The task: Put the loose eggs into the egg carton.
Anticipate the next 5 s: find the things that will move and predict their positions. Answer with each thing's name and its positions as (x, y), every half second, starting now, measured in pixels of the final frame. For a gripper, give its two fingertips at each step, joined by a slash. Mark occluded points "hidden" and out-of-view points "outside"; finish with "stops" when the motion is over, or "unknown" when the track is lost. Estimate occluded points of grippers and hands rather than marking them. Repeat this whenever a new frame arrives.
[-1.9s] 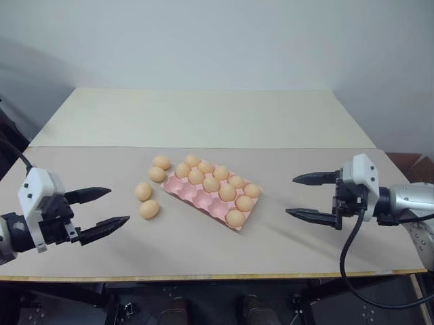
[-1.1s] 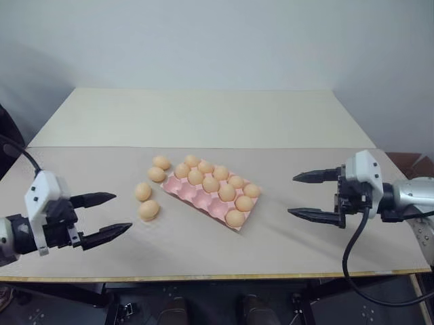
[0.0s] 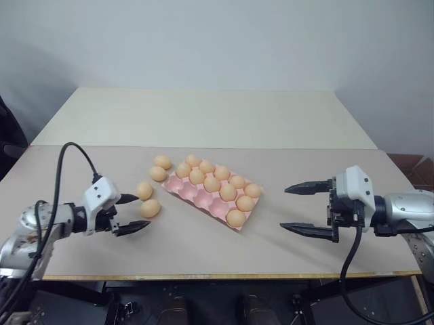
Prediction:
brown egg: (149, 209) (148, 209) (178, 188) (211, 201) (218, 207) stops
brown egg: (142, 192) (141, 191) hidden hidden (134, 194) (135, 191) (136, 190) (136, 193) (139, 184) (184, 184) (196, 194)
left gripper: (140, 198)/(151, 221) (149, 199)/(160, 215) (182, 178)/(192, 196) (217, 181)/(223, 204) (189, 165)/(199, 192) (107, 175)/(127, 197) (109, 175)/(132, 190) (134, 186)/(153, 196) (140, 176)/(156, 185) (192, 176)/(201, 188) (204, 176)/(214, 198)
right gripper: (283, 191)/(279, 224) (285, 189)/(280, 222) (287, 185)/(281, 218) (290, 185)/(282, 217) (290, 181)/(283, 215) (283, 166)/(278, 199) (281, 169)/(277, 201) (283, 170)/(279, 203) (285, 170)/(280, 204) (286, 171)/(281, 204) (290, 172)/(282, 204)

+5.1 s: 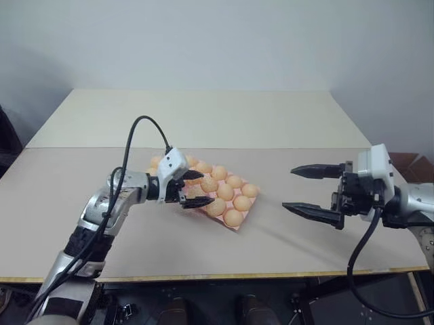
brown egg: (156, 174) (156, 174) (156, 174) (156, 174) (156, 174) (148, 168) (162, 171) (176, 183) (184, 190) stops
left gripper: (204, 175)/(215, 200) (117, 171)/(136, 193) (117, 171)/(136, 186) (134, 168)/(153, 177) (152, 168)/(168, 171) (146, 160)/(163, 169) (158, 159)/(173, 174) (153, 156)/(169, 173) (131, 157)/(151, 173) (112, 162)/(136, 173) (144, 153)/(164, 163)
right gripper: (290, 172)/(282, 204) (290, 171)/(282, 202) (290, 171)/(283, 203) (290, 171)/(284, 203) (293, 169)/(285, 202) (292, 171)/(285, 204) (291, 173)/(286, 208) (293, 171)/(287, 206) (295, 166)/(287, 198) (294, 160)/(285, 193) (294, 160)/(285, 193)

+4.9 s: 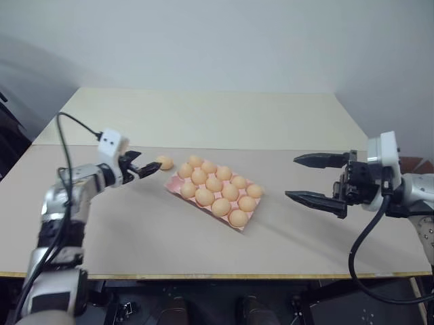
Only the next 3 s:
brown egg: (161, 162) (161, 162) (162, 163) (165, 163) (170, 169) (172, 183) (170, 183)
left gripper: (142, 153)/(162, 163) (152, 155)/(170, 163) (159, 159)/(176, 168) (162, 159)/(176, 171) (168, 164)/(179, 178) (162, 168)/(174, 188) (131, 165)/(144, 189)
right gripper: (293, 160)/(284, 192) (297, 159)/(287, 194) (298, 161)/(289, 196) (297, 165)/(290, 201) (297, 169)/(291, 207) stops

